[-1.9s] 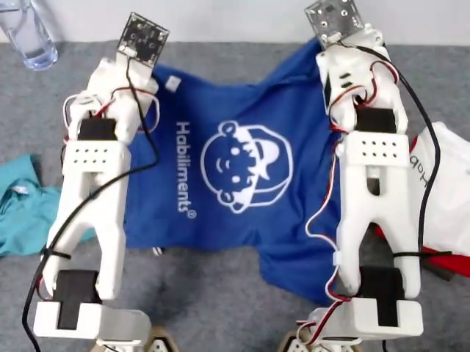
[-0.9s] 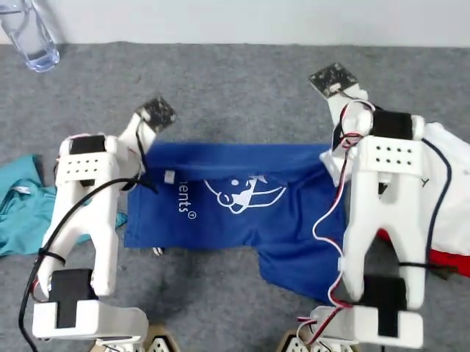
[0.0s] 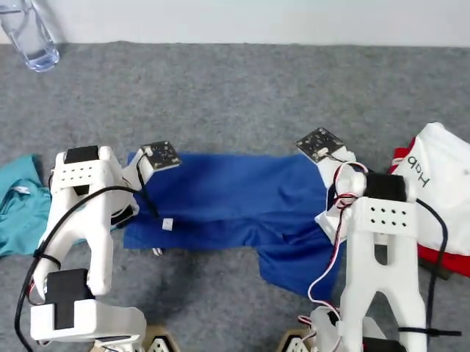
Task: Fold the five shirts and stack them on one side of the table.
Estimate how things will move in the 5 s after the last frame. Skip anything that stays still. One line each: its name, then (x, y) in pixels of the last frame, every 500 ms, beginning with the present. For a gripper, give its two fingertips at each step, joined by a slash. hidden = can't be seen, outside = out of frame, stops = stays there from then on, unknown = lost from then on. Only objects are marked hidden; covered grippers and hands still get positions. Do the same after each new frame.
left gripper: (126, 222)/(129, 224) (118, 233)/(126, 235) (103, 227)/(117, 222) (99, 225)/(112, 227) (103, 226)/(113, 231) (111, 226)/(119, 231) (140, 232)/(148, 237) (212, 240)/(220, 246) (272, 254)/(276, 265) (297, 272)/(301, 286) (306, 274)/(310, 290)
right gripper: (338, 243)/(341, 242) (338, 249)/(343, 246) (337, 247)/(347, 240) (321, 250)/(332, 243) (293, 243)/(303, 237) (291, 263)/(298, 259) (304, 249)/(309, 245) (324, 254)/(331, 253) (332, 263)/(338, 262) stops

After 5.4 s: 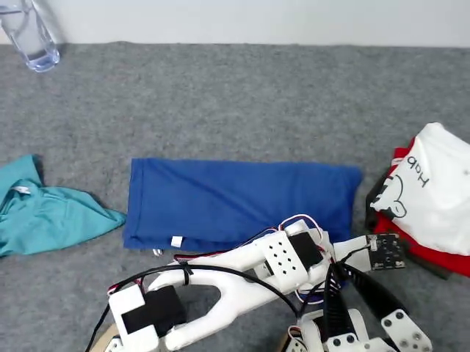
left gripper: (311, 273)/(315, 290) (308, 270)/(313, 284) (301, 261)/(306, 270) (298, 245)/(302, 251) (310, 263)/(314, 268) (322, 245)/(325, 248) (298, 215)/(301, 218) (279, 192)/(283, 195) (263, 186)/(270, 189) (254, 187)/(262, 191) (275, 199)/(282, 203)
right gripper: (331, 265)/(338, 263) (331, 265)/(338, 263) (331, 265)/(338, 263) (331, 265)/(338, 263) (328, 262)/(335, 260) (328, 262)/(335, 260) (328, 262)/(335, 260) (327, 260)/(334, 259) (323, 258)/(330, 256) stops

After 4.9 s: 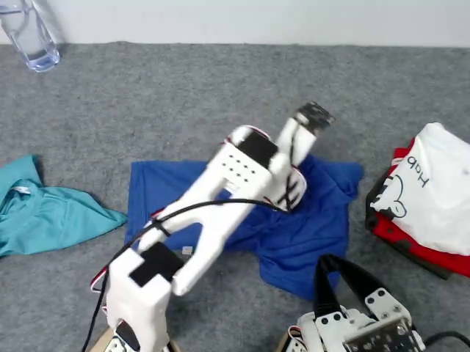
left gripper: (281, 204)/(289, 208) (248, 179)/(256, 183) (278, 200)/(285, 204) (266, 193)/(273, 196) (270, 194)/(277, 198) (273, 194)/(279, 198) (246, 177)/(253, 180) (287, 202)/(294, 206) (272, 202)/(279, 205) (281, 202)/(288, 205) (276, 193)/(283, 196)

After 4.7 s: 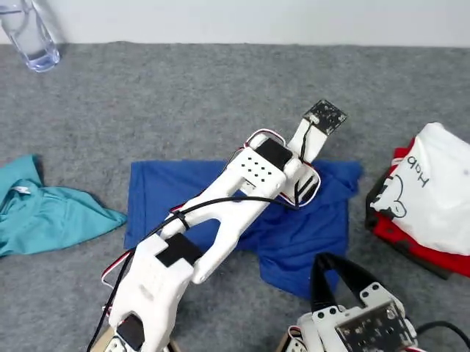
left gripper: (291, 202)/(297, 206) (267, 186)/(273, 190) (308, 225)/(314, 228) (302, 220)/(307, 224) (283, 205)/(289, 208) (266, 210)/(272, 214) (250, 220)/(256, 224) (233, 230)/(240, 234) (252, 228)/(260, 233) (255, 219)/(263, 224) (255, 211)/(262, 215)

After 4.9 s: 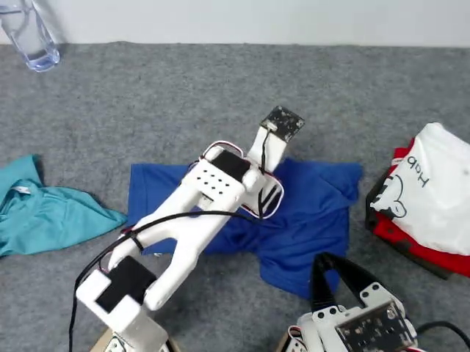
blue T-shirt: (250, 217) (250, 217) (250, 217) (250, 217) (250, 217) (250, 217) (246, 212) (239, 205) stops
left gripper: (254, 210)/(261, 215) (258, 213)/(265, 217) (270, 241)/(278, 250) (283, 270)/(290, 282) (295, 287)/(303, 303) (310, 293)/(313, 298) (313, 265)/(316, 268) (282, 218)/(285, 221) (265, 207)/(272, 213) (248, 201)/(263, 211) (251, 205)/(266, 215)

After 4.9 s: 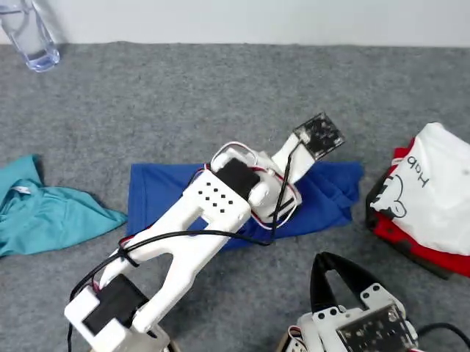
blue T-shirt: (237, 203) (237, 203) (237, 203) (237, 203) (237, 203) (235, 201) (233, 200) (241, 199) (263, 198) (268, 197) (269, 201)
left gripper: (260, 207)/(274, 217) (217, 197)/(233, 204) (174, 187)/(192, 192) (139, 195)/(165, 199) (136, 208)/(160, 212) (153, 201)/(170, 204) (173, 190)/(182, 192) (217, 185)/(220, 186) (295, 188)/(299, 190) (305, 187)/(311, 190) (266, 158)/(283, 164)

